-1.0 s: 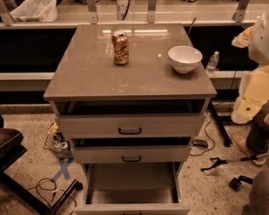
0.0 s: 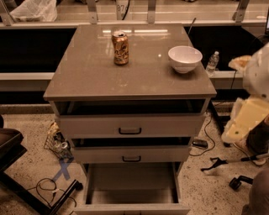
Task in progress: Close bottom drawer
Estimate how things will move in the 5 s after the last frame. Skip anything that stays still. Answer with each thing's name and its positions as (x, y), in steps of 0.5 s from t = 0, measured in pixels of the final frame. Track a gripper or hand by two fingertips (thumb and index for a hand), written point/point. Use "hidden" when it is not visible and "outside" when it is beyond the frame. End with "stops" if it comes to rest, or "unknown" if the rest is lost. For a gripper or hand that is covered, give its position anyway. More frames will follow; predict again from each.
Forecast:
white robot gripper with yellow fingers: (229, 65)/(223, 139) (221, 100)/(211, 169) (214, 121)/(200, 183) (210, 133)/(197, 192) (204, 164)/(193, 213) (198, 177)/(189, 213) (191, 188)/(183, 213) (189, 192)/(180, 213) (186, 200)/(178, 213) (180, 208)/(174, 213) outside

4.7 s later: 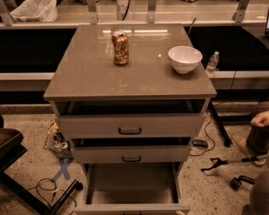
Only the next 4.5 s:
grey drawer with black handle: (132, 190) (132, 190) (132, 190) (132, 188) (132, 183) (132, 180) (132, 177) (132, 173) (132, 168) (132, 164)
white robot gripper with yellow fingers: (177, 212)/(171, 213) outside outside outside (150, 206)/(150, 210) (149, 201)/(148, 204) (147, 196)/(147, 199) (146, 191)/(146, 194) (146, 183)/(146, 186) (146, 178)/(146, 181)
human hand: (251, 123)/(257, 125) (254, 127)/(260, 130) (255, 129)/(261, 132) (255, 129)/(261, 132) (254, 129)/(261, 133) (254, 130)/(260, 133) (254, 130)/(260, 133) (253, 130)/(259, 133) (252, 131)/(258, 134) (251, 132)/(256, 135)

